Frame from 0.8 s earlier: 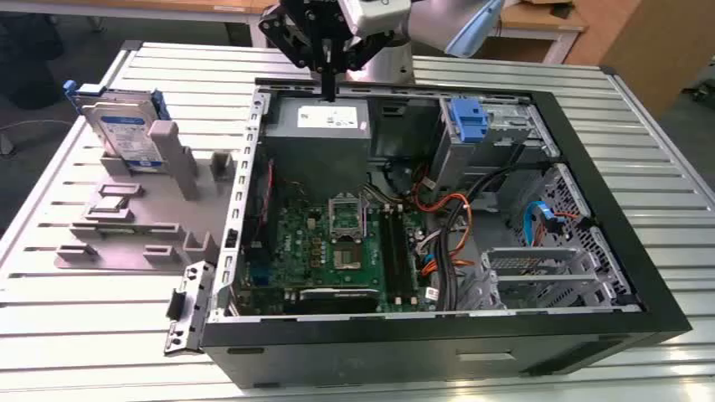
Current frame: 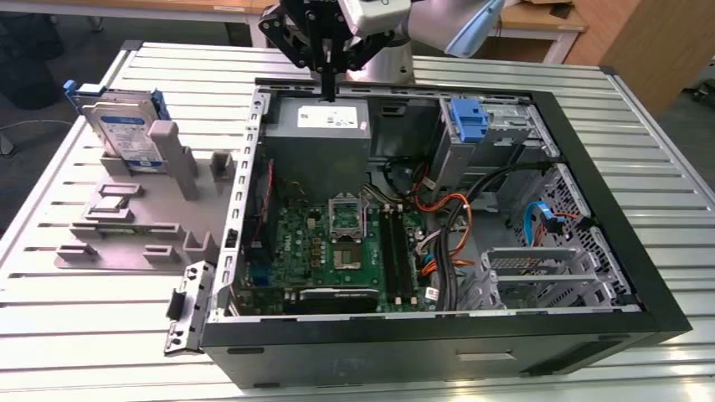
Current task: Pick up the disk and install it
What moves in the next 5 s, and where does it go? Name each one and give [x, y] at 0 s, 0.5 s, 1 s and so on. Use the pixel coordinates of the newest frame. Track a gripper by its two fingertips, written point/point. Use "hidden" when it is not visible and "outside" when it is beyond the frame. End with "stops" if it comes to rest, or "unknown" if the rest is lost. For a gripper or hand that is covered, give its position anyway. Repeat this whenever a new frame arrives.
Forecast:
gripper: [332, 97]/[331, 97] [332, 97]/[331, 97] [330, 97]/[329, 97] [329, 97]/[329, 97] [327, 97]/[326, 97] [320, 96]/[319, 96] [313, 96]/[313, 96] [312, 96]/[312, 96] [311, 96]/[311, 96] [306, 96]/[306, 96] [300, 96]/[300, 96]

